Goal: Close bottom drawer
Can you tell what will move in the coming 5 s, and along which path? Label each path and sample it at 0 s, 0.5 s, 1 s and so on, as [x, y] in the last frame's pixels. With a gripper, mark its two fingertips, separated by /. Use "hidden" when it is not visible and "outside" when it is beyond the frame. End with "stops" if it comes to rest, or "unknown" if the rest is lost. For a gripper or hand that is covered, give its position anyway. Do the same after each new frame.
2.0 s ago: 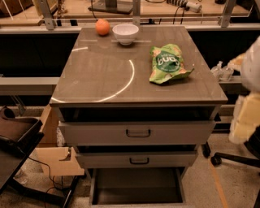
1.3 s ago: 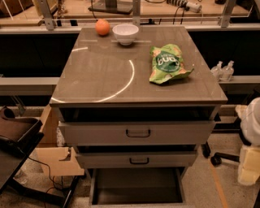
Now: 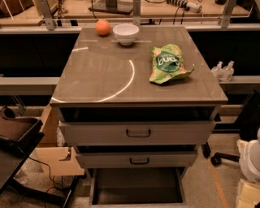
robot gripper: [238, 142]/[243, 206] [245, 168]/[249, 206] [236, 184]/[241, 206] [228, 192]/[234, 206] outside outside outside outside outside outside outside

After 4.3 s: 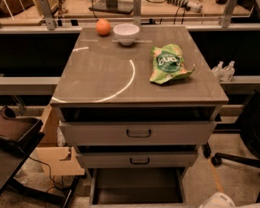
gray drawer with black handle: [137, 189] [137, 189] [137, 189] [137, 189] [137, 189] [137, 189] [137, 189] [137, 188] [137, 187] [137, 185] [137, 182]
robot gripper: outside outside outside outside outside outside outside outside [163, 206]/[166, 206] [158, 203]/[162, 206] [154, 198]/[158, 206]

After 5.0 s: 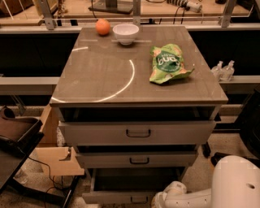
gray drawer with black handle: [137, 182] [137, 176] [136, 174] stops
robot gripper: [154, 198]/[158, 206] [149, 192]/[155, 205] [148, 187]/[153, 199] [147, 185]/[152, 196] stops

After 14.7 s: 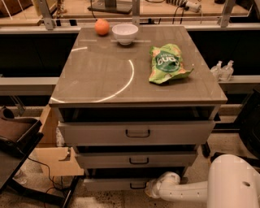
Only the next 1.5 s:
robot gripper: [147, 185]/[152, 196] [147, 185]/[152, 196] [147, 185]/[152, 196] [147, 182]/[153, 205]

